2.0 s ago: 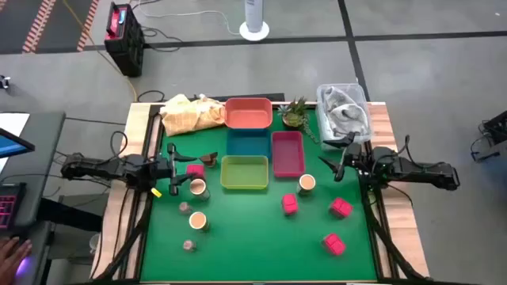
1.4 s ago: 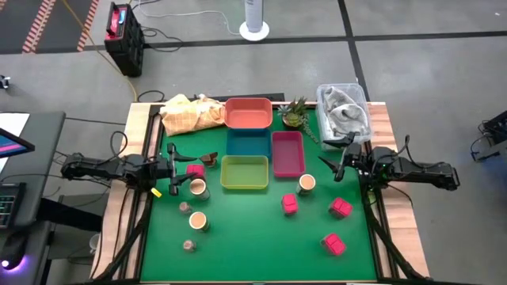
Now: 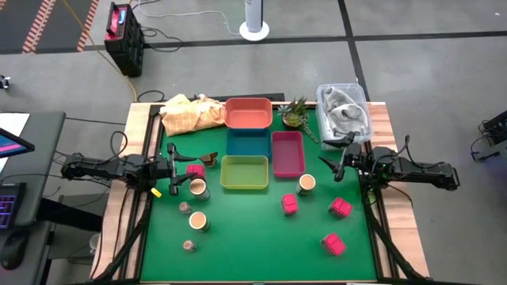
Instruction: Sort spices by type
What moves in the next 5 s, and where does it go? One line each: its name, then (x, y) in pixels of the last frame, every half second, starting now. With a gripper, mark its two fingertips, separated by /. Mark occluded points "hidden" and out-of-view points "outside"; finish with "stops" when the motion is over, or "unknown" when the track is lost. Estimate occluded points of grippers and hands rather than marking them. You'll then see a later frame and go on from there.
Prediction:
robot's left gripper: (198, 161)/(198, 174) (197, 160)/(198, 171) (197, 160)/(196, 170) (196, 159)/(196, 168) (198, 153)/(198, 164) (208, 150)/(210, 163) (208, 141)/(211, 154) (220, 142)/(223, 154) (219, 145)/(222, 157) (218, 154)/(221, 166) (219, 155)/(222, 167)
robot's right gripper: (318, 156)/(323, 141) (318, 156)/(323, 141) (318, 156)/(323, 141) (318, 156)/(323, 140) (322, 149)/(324, 139) (321, 155)/(322, 144) (323, 147)/(326, 134) (310, 147)/(316, 132) (289, 154)/(295, 138) (282, 152)/(289, 136) (291, 150)/(299, 134)

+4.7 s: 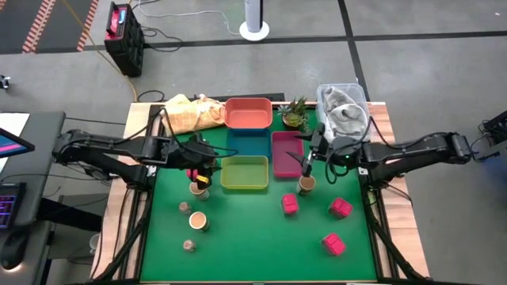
paper cup: (200, 189) (200, 189) (200, 189) (200, 189) hidden (201, 190) (202, 190) (214, 183) (229, 174) hidden (238, 172)
robot's left gripper: (220, 155)/(222, 167) (217, 157)/(219, 169) (215, 162)/(216, 174) (215, 174)/(214, 190) (213, 176)/(210, 194) (205, 178)/(202, 195) (203, 179)/(200, 193) (211, 174)/(208, 189) (234, 164)/(232, 178) (240, 162)/(236, 178) (230, 156)/(226, 176)
robot's right gripper: (286, 152)/(292, 135) (291, 150)/(298, 134) (291, 150)/(298, 135) (293, 155)/(301, 139) (293, 157)/(302, 141) (293, 157)/(302, 141) (293, 157)/(302, 141) (293, 155)/(302, 140) (294, 152)/(303, 138) (298, 155)/(307, 140) (298, 153)/(307, 139)

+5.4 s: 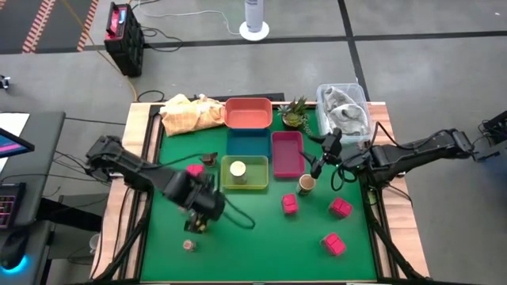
paper cup: (199, 222) hidden hidden hidden hidden (250, 179) (256, 170) (252, 171) stops
robot's left gripper: (212, 196)/(207, 217) (210, 207)/(205, 228) (201, 207)/(196, 227) (203, 208)/(199, 225) (222, 202)/(218, 217) (248, 167)/(246, 182) (258, 160)/(256, 174) (250, 161)/(247, 175) (253, 159)/(250, 175) (288, 163)/(283, 181) (305, 173)/(303, 191)
robot's right gripper: (298, 151)/(308, 137) (297, 150)/(307, 136) (297, 150)/(307, 135) (297, 149)/(306, 135) (295, 151)/(305, 137) (297, 153)/(306, 138) (298, 154)/(307, 139) (298, 155)/(306, 140) (298, 155)/(306, 140) (313, 152)/(322, 139) (317, 150)/(327, 137)

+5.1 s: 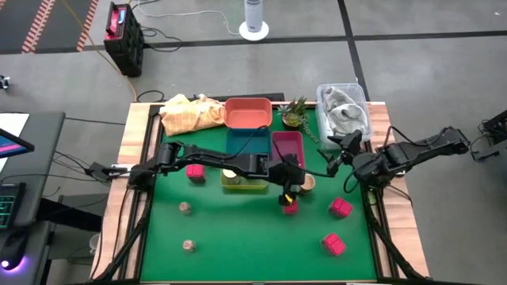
paper cup: (251, 171) (251, 171) (251, 171) (251, 171) (251, 171) (250, 171) (249, 171) (241, 169) hidden hidden (235, 163)
paper cup: (306, 184) (306, 184) (306, 184) (306, 185) (296, 180) (284, 174) (273, 168) (263, 167) (255, 169) (249, 172) (249, 172)
robot's left gripper: (305, 175)/(304, 193) (313, 175)/(311, 196) (311, 171)/(310, 192) (311, 177)/(311, 191) (307, 169)/(305, 184) (277, 156)/(276, 171) (276, 160)/(274, 175) (264, 155)/(263, 170) (262, 161)/(260, 176) (260, 160)/(259, 177) (234, 141)/(235, 159)

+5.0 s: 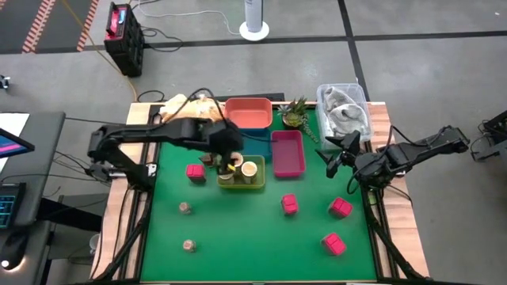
small cup of brown bark spice: (209, 159) (209, 159) hidden hidden hidden (250, 146) stops
robot's left gripper: (237, 141)/(238, 159) (213, 145)/(215, 161) (206, 145)/(207, 153) (214, 139)/(214, 139) (235, 122)/(235, 122) (250, 132)/(250, 132) (250, 136)/(249, 141) (233, 141)/(231, 152) (205, 163)/(204, 175) (197, 159)/(197, 173) (195, 162)/(195, 180)

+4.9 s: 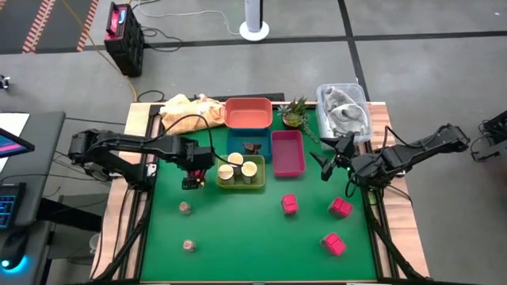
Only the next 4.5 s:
small pink box: (195, 172) (196, 173) hidden (238, 110) (239, 110) (240, 109) (237, 110) (233, 114) stops
robot's left gripper: (196, 160)/(196, 179) (196, 165)/(196, 177) (202, 148)/(202, 159) (228, 106)/(229, 116) (238, 107)/(239, 116) (234, 106)/(239, 115) (232, 106)/(240, 110) (233, 108)/(242, 111) stops
robot's right gripper: (309, 152)/(319, 139) (309, 151)/(320, 138) (305, 155)/(316, 142) (301, 156)/(311, 145) (298, 154)/(309, 143) (298, 155)/(309, 143) (297, 156)/(308, 144) stops

